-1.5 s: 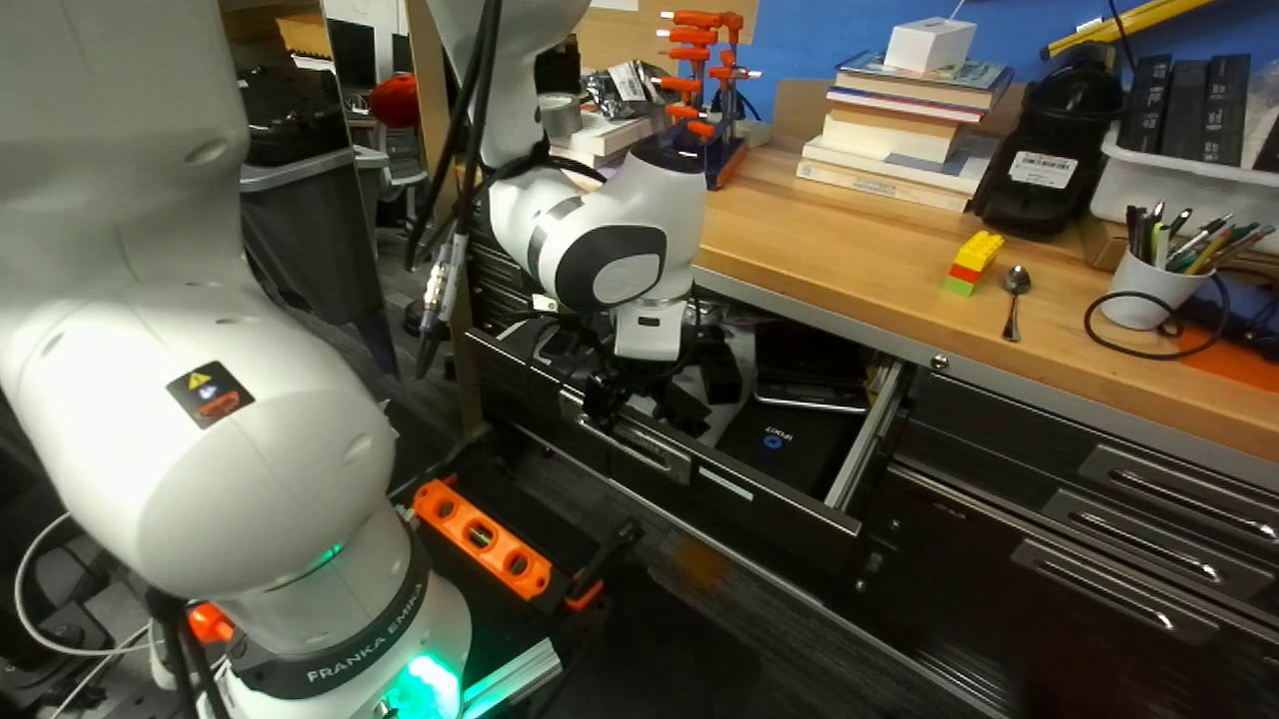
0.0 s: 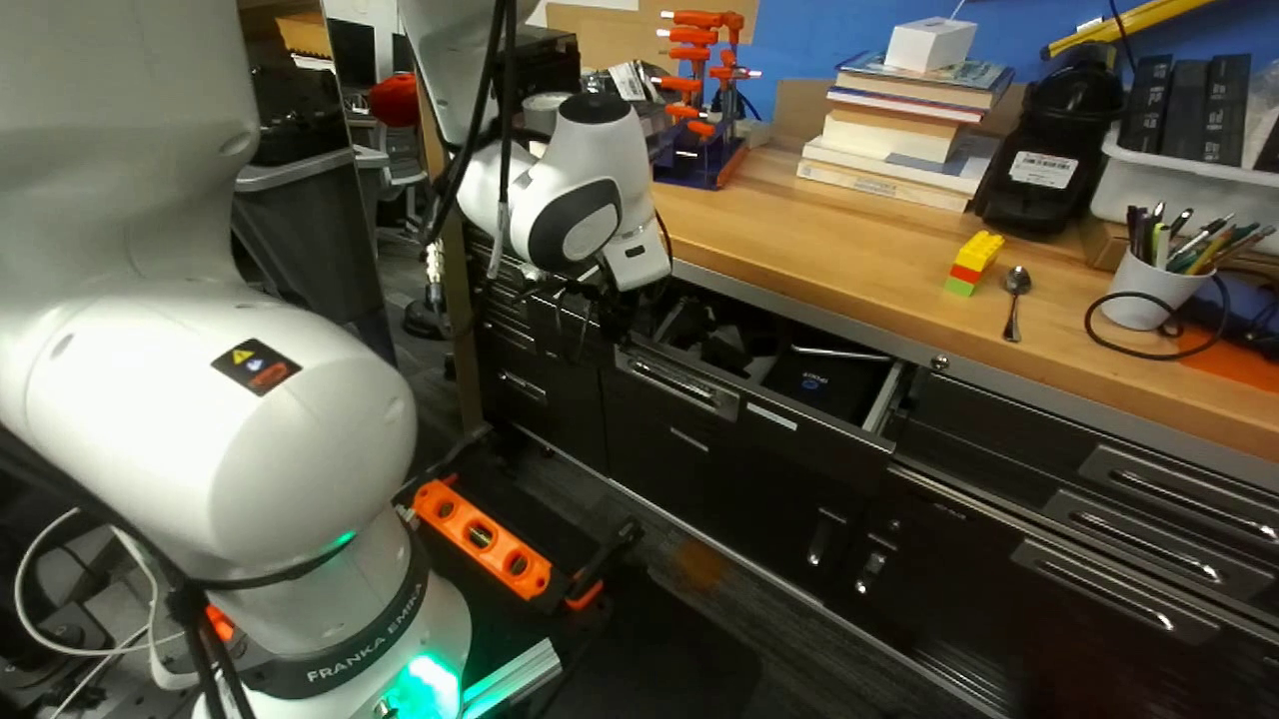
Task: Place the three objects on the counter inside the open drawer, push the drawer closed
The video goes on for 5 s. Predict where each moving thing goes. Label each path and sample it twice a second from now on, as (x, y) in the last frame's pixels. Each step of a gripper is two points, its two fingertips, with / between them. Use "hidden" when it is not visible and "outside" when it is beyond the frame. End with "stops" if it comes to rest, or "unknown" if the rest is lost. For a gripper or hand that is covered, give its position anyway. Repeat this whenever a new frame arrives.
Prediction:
black drawer with silver handle: (721, 373) (721, 373) (721, 373) (721, 373) (721, 373) (721, 373) (722, 373) (729, 367) (737, 357) (746, 347) (749, 344)
gripper: (625, 343)/(648, 299) (655, 347)/(671, 302) (673, 342)/(688, 302) (651, 359)/(677, 332) (614, 385)/(647, 365) (566, 424)/(605, 405) (523, 429)/(558, 409) (550, 437)/(578, 413) (597, 415)/(622, 387) (619, 367)/(647, 334) (597, 357)/(624, 324)

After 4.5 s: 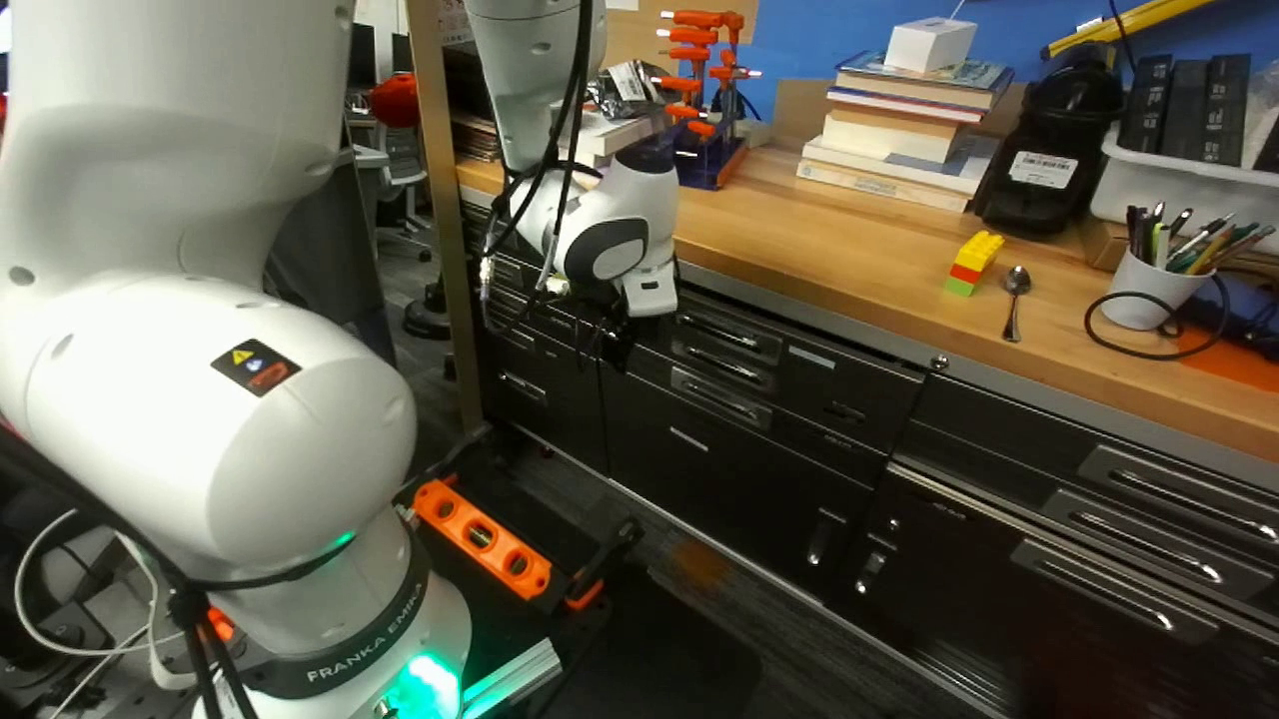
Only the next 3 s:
gripper: (619, 370)/(647, 337) (599, 356)/(625, 323) (594, 365)/(616, 332) (625, 356)/(637, 324) (645, 322)/(635, 292) (673, 271)/(632, 239) (714, 201)/(639, 166)

